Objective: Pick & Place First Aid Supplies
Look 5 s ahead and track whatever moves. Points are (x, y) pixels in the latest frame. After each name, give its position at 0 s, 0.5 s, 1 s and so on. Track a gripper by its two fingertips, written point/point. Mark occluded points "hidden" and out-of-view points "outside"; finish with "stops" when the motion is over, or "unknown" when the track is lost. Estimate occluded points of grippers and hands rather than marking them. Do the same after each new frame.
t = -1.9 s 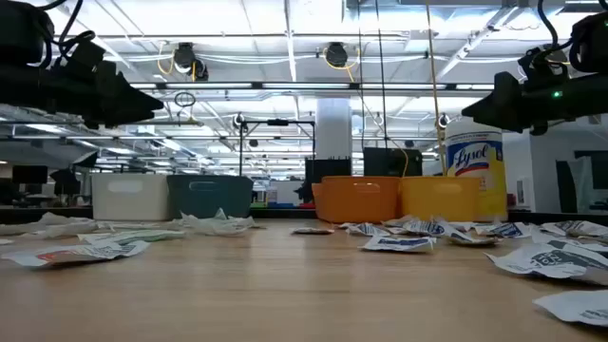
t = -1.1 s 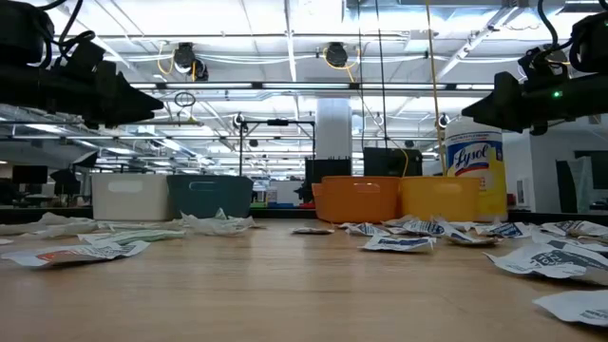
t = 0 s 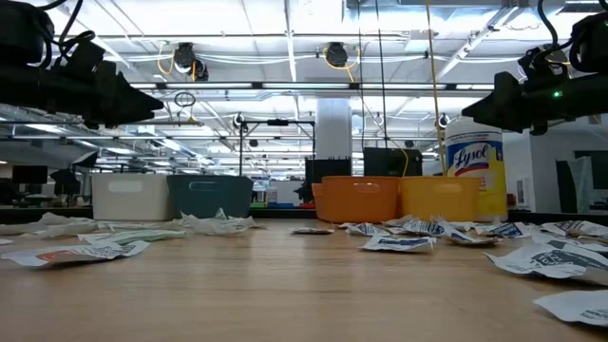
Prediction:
robot's right gripper: (464, 122)/(476, 126) (464, 122)/(476, 126) (464, 122)/(476, 126) (464, 122)/(476, 126) (464, 120)/(475, 125) (463, 61)/(471, 69) (447, 61)/(458, 68) (451, 78)/(459, 83) (487, 102)/(497, 105) (503, 103)/(518, 106) (559, 173)/(571, 169)

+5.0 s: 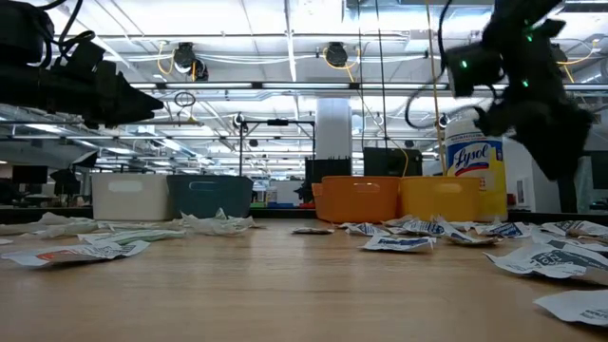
small white wipe packet: hidden hidden hidden hidden (528, 192) (487, 145) (443, 160) (428, 166) hidden hidden hidden
robot's right gripper: (559, 173)/(571, 169) (566, 209)/(572, 203) (549, 222)/(555, 216) (556, 223)/(557, 221) (529, 184)/(530, 184) (488, 143)/(489, 143) (445, 157)/(446, 157) (430, 165)/(431, 165) (430, 186)/(431, 185) (427, 185)/(437, 182) (437, 157)/(447, 156)

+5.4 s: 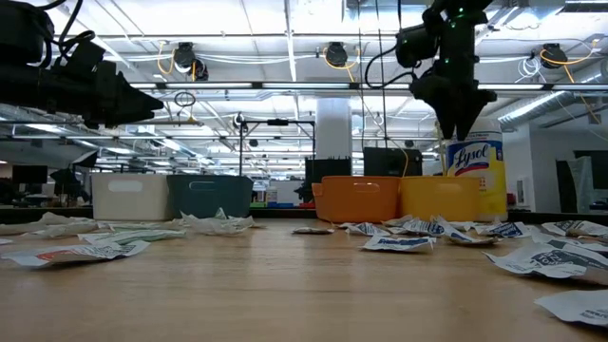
white printed packet: (577, 229) (577, 229) (577, 229) (577, 229) (577, 229) (577, 228) (568, 218) (539, 185) (510, 152) (479, 154) (447, 166)
robot's right gripper: (450, 134)/(461, 134) (485, 143)/(496, 142) (536, 148)/(550, 149) (546, 156)/(559, 155) (562, 211)/(575, 209) (575, 222)/(582, 220) (559, 210)/(560, 210) (516, 164)/(516, 165) (502, 141)/(502, 142) (471, 157)/(472, 157) (436, 162)/(436, 162)

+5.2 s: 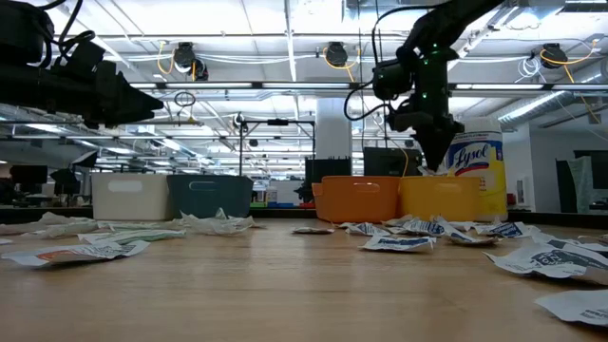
robot's right gripper: (435, 167)/(435, 167) (431, 187)/(431, 187) (432, 186)/(438, 183) (434, 168)/(441, 167) (466, 136)/(473, 137) (523, 124)/(527, 130) outside outside outside outside outside

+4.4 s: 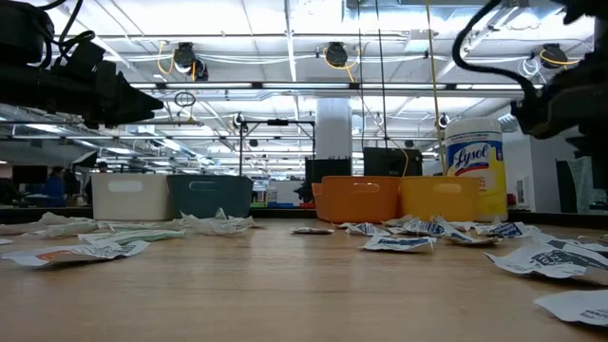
white packet with dark label: (606, 240) (606, 237) (606, 222) (589, 189) (553, 157) (511, 128) (463, 132) (436, 159) hidden hidden hidden
robot's right gripper: outside outside outside (584, 179)/(584, 179) (543, 148)/(543, 148) (502, 110)/(501, 111) (457, 130)/(457, 130) (431, 155)/(431, 155) (430, 182)/(430, 182) (430, 186)/(431, 182) (436, 165)/(441, 161)

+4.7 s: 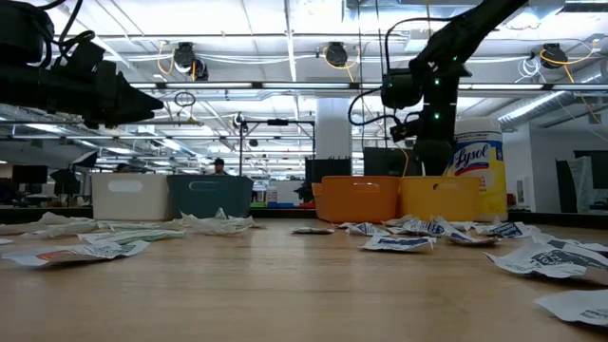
robot's right gripper: (430, 184)/(432, 178) (449, 156)/(454, 154) (471, 134)/(473, 137) (509, 109)/(500, 116) (601, 78)/(579, 91) outside outside outside outside outside (591, 130)/(591, 130)

